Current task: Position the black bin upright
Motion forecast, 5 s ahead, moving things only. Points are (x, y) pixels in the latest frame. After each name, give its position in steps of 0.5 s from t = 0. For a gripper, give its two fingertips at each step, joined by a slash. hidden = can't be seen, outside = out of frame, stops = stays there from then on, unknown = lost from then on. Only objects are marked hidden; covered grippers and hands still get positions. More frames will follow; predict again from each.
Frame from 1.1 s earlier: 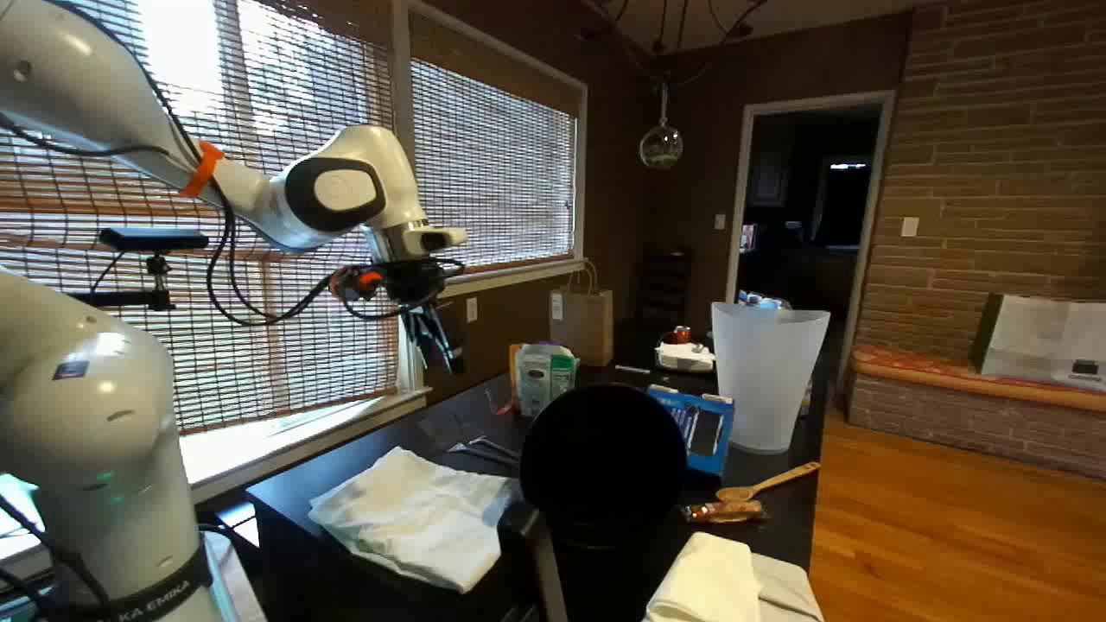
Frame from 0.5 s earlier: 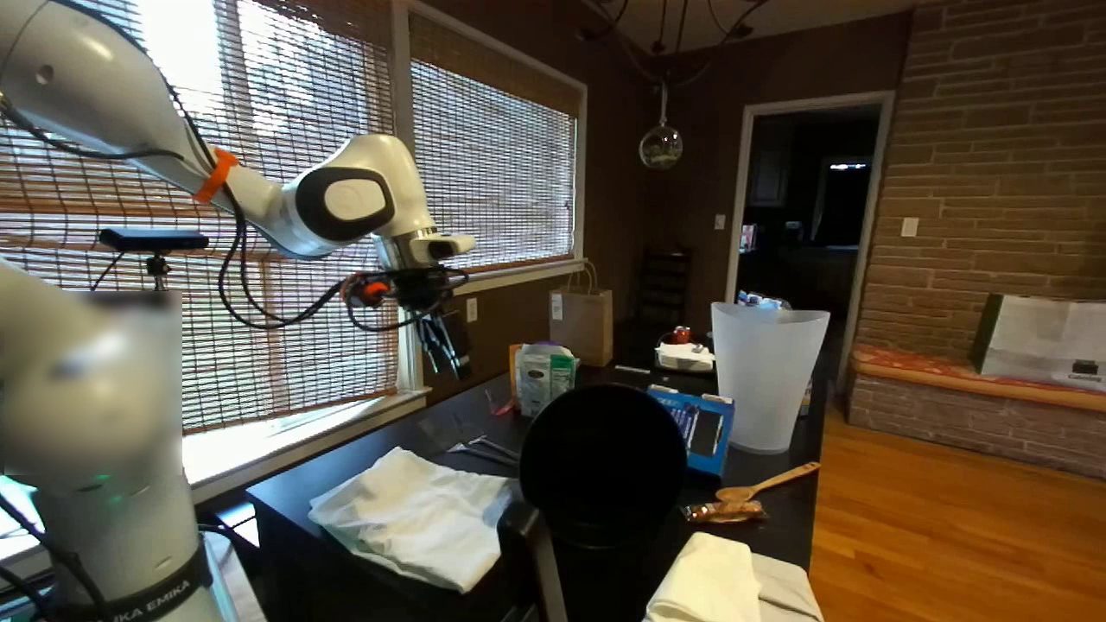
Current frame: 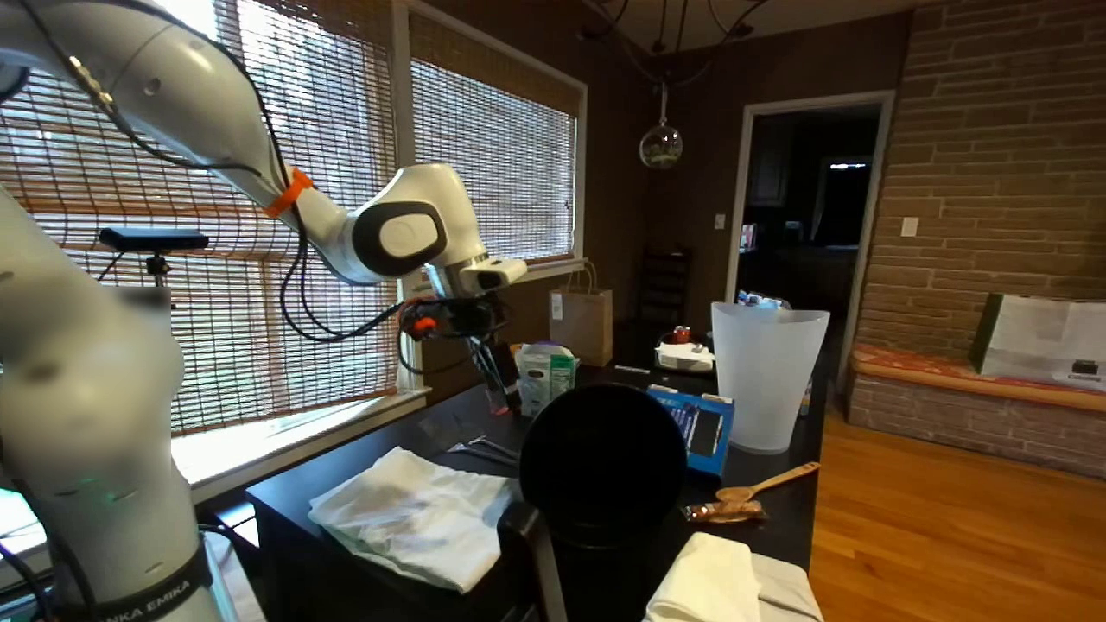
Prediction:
black bin: (603, 463) (603, 463) (604, 463) (605, 463) (609, 457) (616, 443) (615, 431) (611, 424) (617, 418) (621, 418) (625, 423)
gripper: (519, 406)/(501, 391) (560, 423)/(542, 401) (571, 415)/(556, 384) (581, 418)/(574, 394) (591, 399)/(587, 387) (593, 375)/(590, 370) (576, 374)/(575, 373) (561, 377)/(559, 376) stops

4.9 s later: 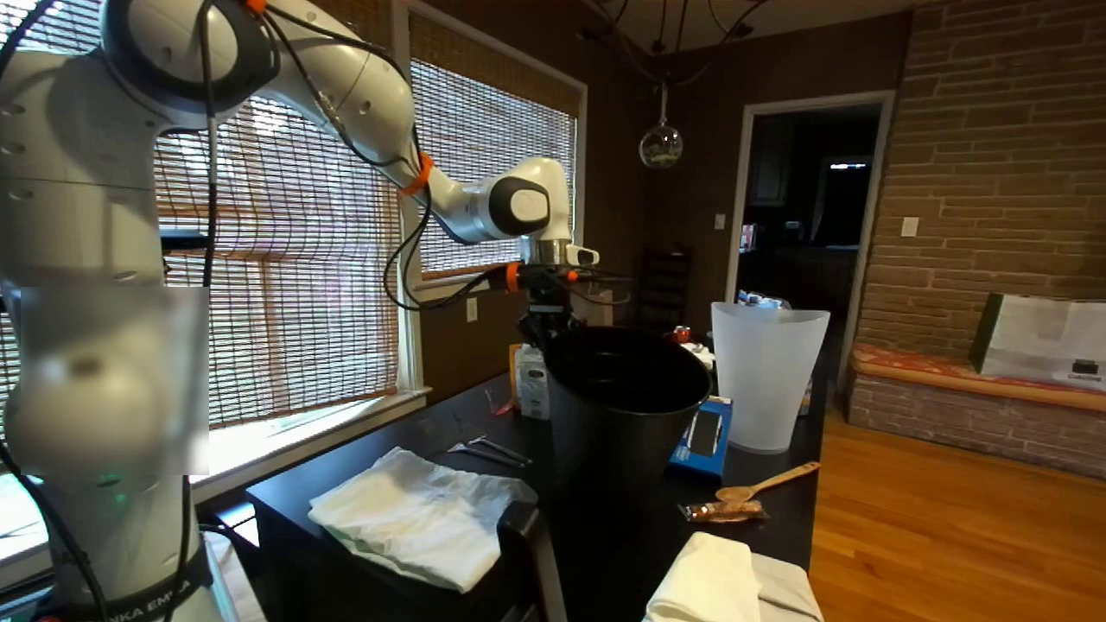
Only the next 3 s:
black bin: (622, 420) (631, 431) (631, 439) (629, 444) stops
gripper: (557, 371)/(554, 371) (563, 379)/(560, 379) (560, 388)/(558, 388) (561, 390)/(546, 392) (574, 372)/(534, 378) (594, 317)/(546, 329) (603, 270)/(562, 283)

